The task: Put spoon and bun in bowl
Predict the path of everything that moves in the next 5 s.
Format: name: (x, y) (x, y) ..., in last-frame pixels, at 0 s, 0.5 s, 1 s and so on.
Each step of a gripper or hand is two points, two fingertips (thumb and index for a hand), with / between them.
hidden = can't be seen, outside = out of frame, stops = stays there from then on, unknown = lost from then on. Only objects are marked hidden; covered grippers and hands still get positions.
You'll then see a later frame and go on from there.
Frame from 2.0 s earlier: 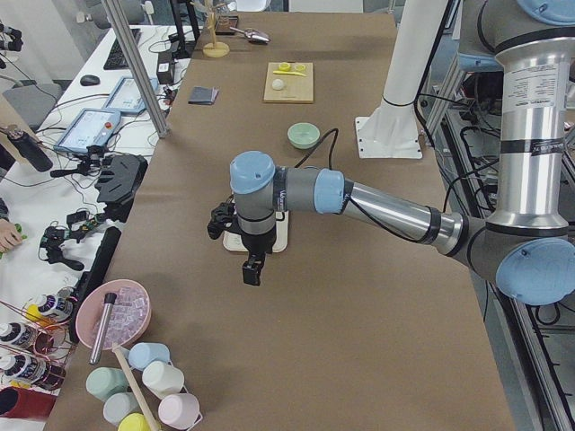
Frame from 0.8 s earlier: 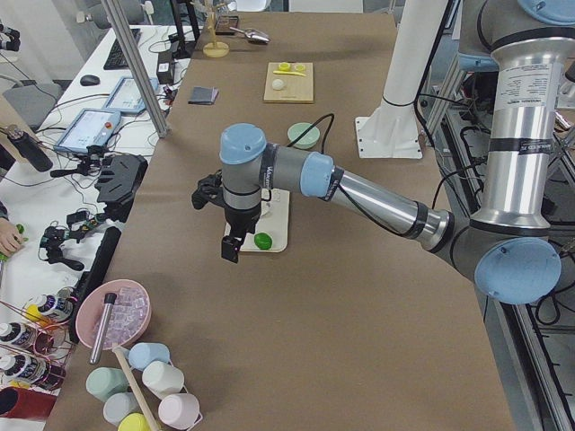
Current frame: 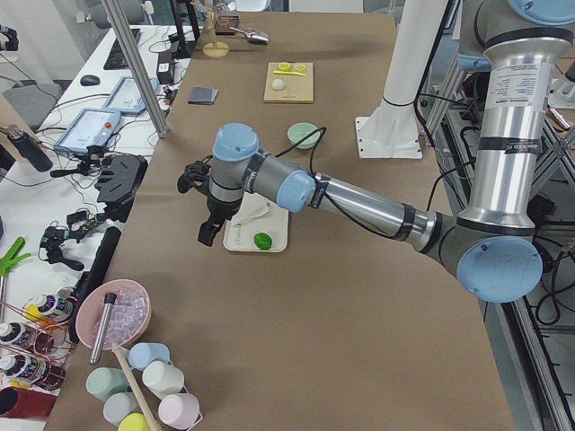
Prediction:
white spoon: (254, 215) (254, 215) (254, 215) (254, 215) (254, 215) (255, 207) (255, 193) (256, 179) (256, 171) hidden hidden
robot's left gripper: (207, 245)/(226, 222) (225, 235)/(235, 211) (237, 226)/(239, 203) (239, 223)/(238, 202) (242, 221)/(240, 203) (244, 226)/(240, 209) (242, 219)/(241, 215) (244, 201)/(244, 199) (262, 158)/(262, 156) (286, 138)/(285, 136) (294, 134)/(293, 132)
robot's right gripper: outside (290, 5)/outside (282, 27)/(284, 20) (279, 41)/(283, 33) stops

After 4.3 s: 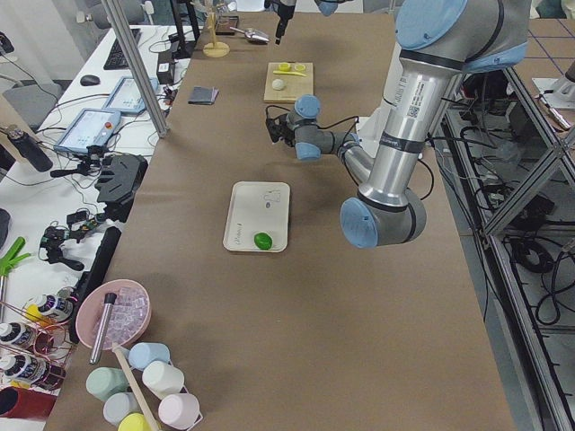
robot's left gripper: (279, 142)/(278, 140) (293, 134)/(292, 133) (297, 137)/(295, 131) (295, 144)/(291, 124) (272, 170)/(273, 150) (257, 206)/(264, 185) (256, 211)/(264, 189) stops
robot's right gripper: (278, 43)/(282, 35) (278, 43)/(282, 35) (278, 43)/(282, 35) (279, 44)/(283, 36) (281, 54)/(283, 44) (284, 69)/(286, 58) (278, 79)/(280, 71) (277, 83)/(278, 75) (278, 85)/(279, 77) (279, 85)/(280, 80) (277, 84)/(278, 83)

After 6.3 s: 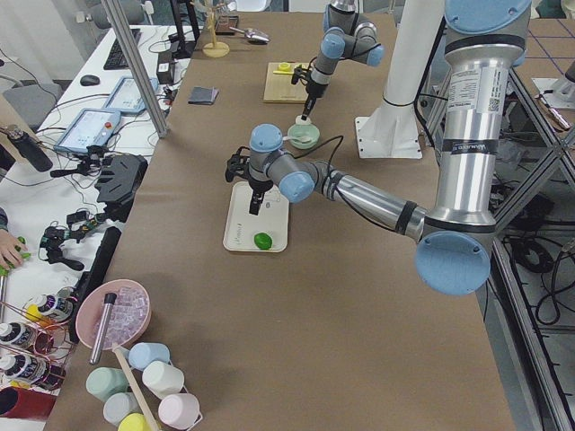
white bun: (303, 120) (304, 126) (306, 131) (307, 137) stops
human hand: (25, 247)/(22, 262) (25, 247)/(22, 262) (26, 247)/(22, 262) (26, 247)/(22, 262) (24, 247)/(22, 261) (21, 248)/(22, 259) (20, 248)/(21, 258) (21, 247)/(20, 257) (16, 242)/(12, 249) (12, 239)/(7, 245) (11, 239)/(5, 245)
robot's left gripper: (255, 213)/(262, 191) (255, 214)/(262, 192) (253, 218)/(261, 197) (254, 241)/(262, 220) (259, 271)/(272, 246) (271, 292)/(282, 263) (274, 293)/(284, 264) (272, 288)/(283, 259) stops
robot's right gripper: (303, 118)/(304, 116) (303, 122)/(306, 114) (283, 100)/(288, 90) (265, 72)/(268, 62) (264, 37)/(263, 27) (284, 6)/outside outside outside stops

